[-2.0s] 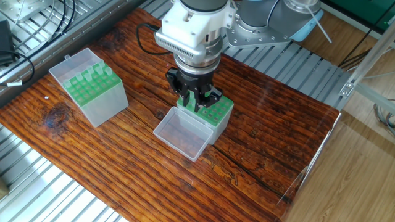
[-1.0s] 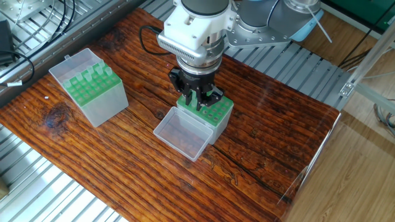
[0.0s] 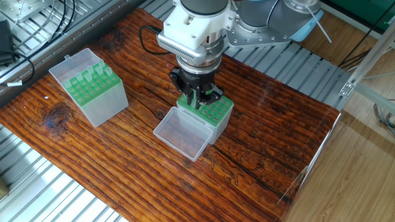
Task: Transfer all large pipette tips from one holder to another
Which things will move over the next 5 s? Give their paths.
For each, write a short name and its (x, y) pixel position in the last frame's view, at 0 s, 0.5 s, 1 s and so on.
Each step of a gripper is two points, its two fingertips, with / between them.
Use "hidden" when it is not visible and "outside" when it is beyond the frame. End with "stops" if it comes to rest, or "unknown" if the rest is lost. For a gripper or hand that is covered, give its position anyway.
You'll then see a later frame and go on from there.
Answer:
clear tip holder with green rack and open lid: (195, 123) (195, 123) (195, 122) (190, 119) (187, 116) stops
large translucent pipette tip: (193, 113) (193, 113) (193, 112) (191, 96) (192, 81) (200, 71) (209, 66) (213, 65) (214, 65) (215, 65) (203, 65)
large translucent pipette tip: hidden (202, 115) (202, 115) (199, 112) (197, 110) stops
gripper: (200, 106)/(191, 101) (199, 105)/(193, 102) (199, 101)/(194, 99) (198, 89)/(193, 87) (193, 68)/(188, 66) (204, 57)/(198, 55) (217, 49)/(210, 47) (226, 51)/(220, 49) (227, 48)/(223, 47) (229, 48)/(225, 46) (205, 46)/(201, 45)

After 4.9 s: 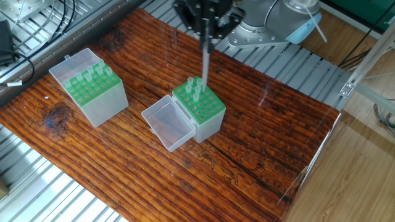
large translucent pipette tip: (206, 65) (192, 65) (175, 62) (145, 52) (123, 44) (115, 43) (92, 43) (67, 51) (57, 60) stops
gripper: (213, 47)/(209, 45) (198, 46)/(194, 46) (182, 45)/(180, 44) (148, 30)/(147, 30) (120, 20)/(118, 19) (115, 17)/(114, 17) (89, 18)/(89, 17) (57, 26)/(56, 26) (47, 36)/(46, 36) (46, 37)/(45, 37) (49, 36)/(48, 36)

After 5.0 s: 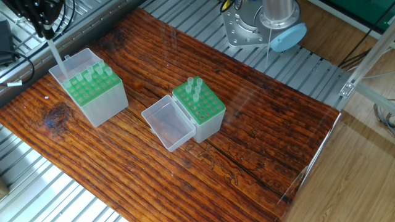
large translucent pipette tip: (57, 59) (70, 60) (68, 62) (66, 64) (66, 66) (67, 68) (68, 69) (69, 70) (69, 70) (76, 83) (83, 96)
gripper: (49, 36)/(48, 36) (63, 38)/(62, 37) (60, 41)/(60, 41) (59, 44)/(58, 44) (58, 47)/(57, 47) (60, 48)/(59, 48) (61, 49)/(60, 49) (62, 50)/(61, 49) (64, 50)/(59, 49) (65, 50)/(54, 48) (65, 50)/(52, 48)

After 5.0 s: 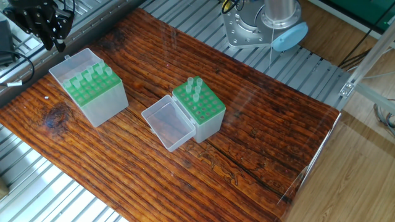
gripper: (65, 50)/(52, 48) (66, 51)/(54, 49) (94, 53)/(81, 51) (118, 51)/(110, 49) (122, 46)/(109, 44) (143, 57)/(130, 56) (165, 82)/(153, 81) (190, 100)/(178, 97) (202, 99)/(191, 96) (203, 90)/(193, 87) (209, 92)/(196, 88)

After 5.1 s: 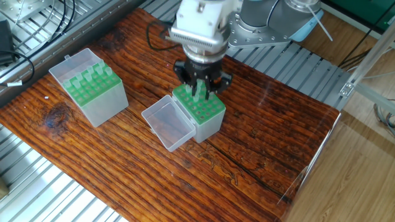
large translucent pipette tip: (196, 110) (196, 110) (196, 110) (196, 110) (196, 110) (196, 110) (196, 110) (196, 109) (196, 108) (196, 100) (195, 84)
gripper: (209, 95)/(196, 92) (209, 100)/(195, 96) (207, 97)/(193, 93) (203, 98)/(190, 95) (203, 99)/(190, 96) (203, 99)/(192, 96) (204, 99)/(193, 97) (200, 98)/(197, 97) (198, 95)/(198, 95) (199, 86)/(198, 86) (199, 67)/(196, 67)

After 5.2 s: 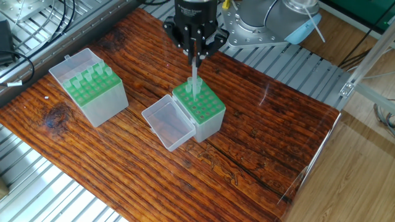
large translucent pipette tip: (194, 78) (194, 76) (198, 69) (202, 62) (190, 57) (170, 51) (157, 47) (141, 48) (118, 51) (96, 54) (89, 67)
gripper: (198, 62)/(196, 61) (196, 58)/(195, 58) (197, 56)/(195, 55) (205, 46)/(204, 45) (193, 35)/(192, 35) (171, 30)/(170, 30) (163, 26)/(163, 26) (131, 30)/(130, 29) (114, 30)/(114, 30) (94, 36)/(94, 36) (85, 48)/(84, 47)

